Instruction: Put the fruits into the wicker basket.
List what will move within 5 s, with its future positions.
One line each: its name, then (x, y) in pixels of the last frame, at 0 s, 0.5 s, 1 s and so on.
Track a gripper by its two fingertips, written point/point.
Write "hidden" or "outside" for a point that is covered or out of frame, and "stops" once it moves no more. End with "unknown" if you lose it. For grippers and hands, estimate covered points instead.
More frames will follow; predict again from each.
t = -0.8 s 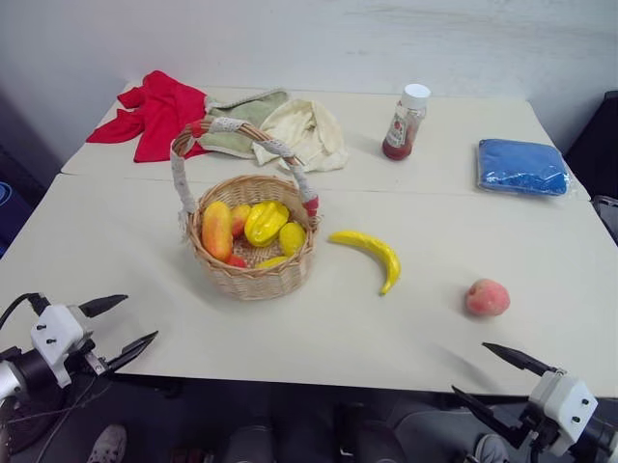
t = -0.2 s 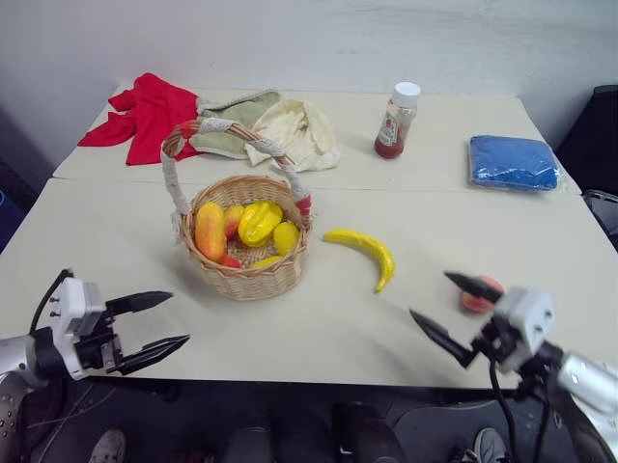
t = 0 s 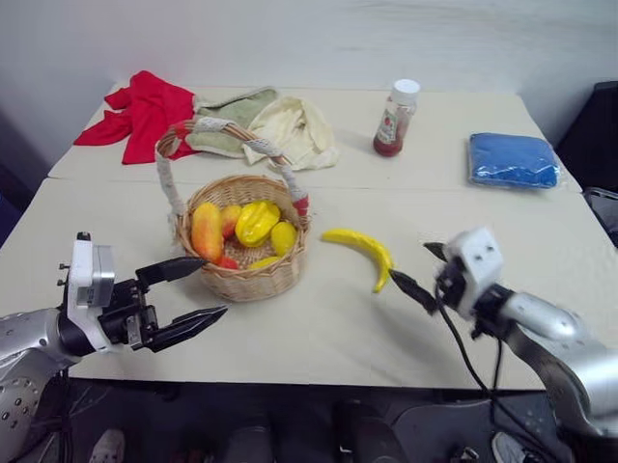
yellow banana: (369, 251) (369, 251) (336, 256) (266, 242) (243, 233) (253, 233) (253, 233) (253, 233) (253, 233) (253, 233) (247, 234)
pink peach: hidden (482, 293) (482, 293) (482, 293) hidden hidden (482, 293) (486, 295) (436, 277) (311, 239) (243, 238)
left gripper: (208, 260)/(228, 308) (211, 247)/(232, 295) (183, 255)/(205, 297) (156, 262)/(182, 301) (160, 258)/(186, 298) (196, 255)/(214, 298) (239, 260)/(247, 304) (245, 260)/(254, 305) (224, 261)/(239, 305) (180, 265)/(203, 302) (155, 262)/(185, 294)
right gripper: (423, 244)/(388, 270) (394, 247)/(374, 259) (359, 246)/(343, 262) (292, 230)/(276, 245) (289, 230)/(274, 264) (411, 275)/(383, 313) (577, 338)/(528, 362) (533, 299)/(501, 319) (434, 257)/(418, 280) (308, 212)/(291, 245) (283, 206)/(264, 243)

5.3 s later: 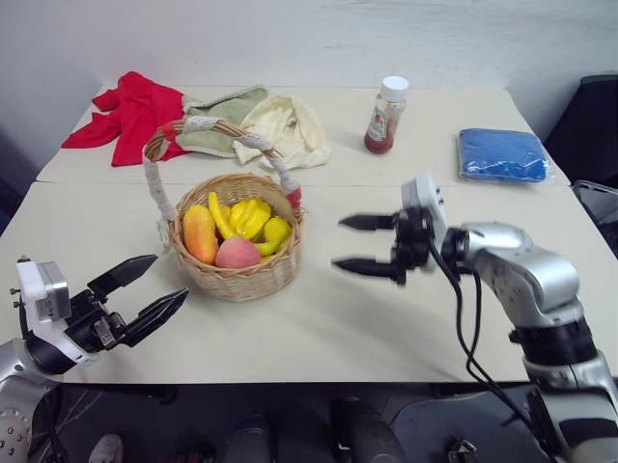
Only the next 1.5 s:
yellow banana: (238, 234) (242, 236) (300, 223) (377, 198)
pink peach: (238, 257) (236, 257) (283, 240) (350, 212)
wicker basket: (244, 222) (244, 223) (301, 205) (386, 176)
left gripper: (158, 256)/(188, 288) (162, 256)/(193, 290) (184, 250)/(211, 283) (219, 242)/(239, 277)
right gripper: (338, 222)/(330, 262) (302, 188)/(293, 213) (351, 199)/(346, 208) (439, 187)/(431, 196)

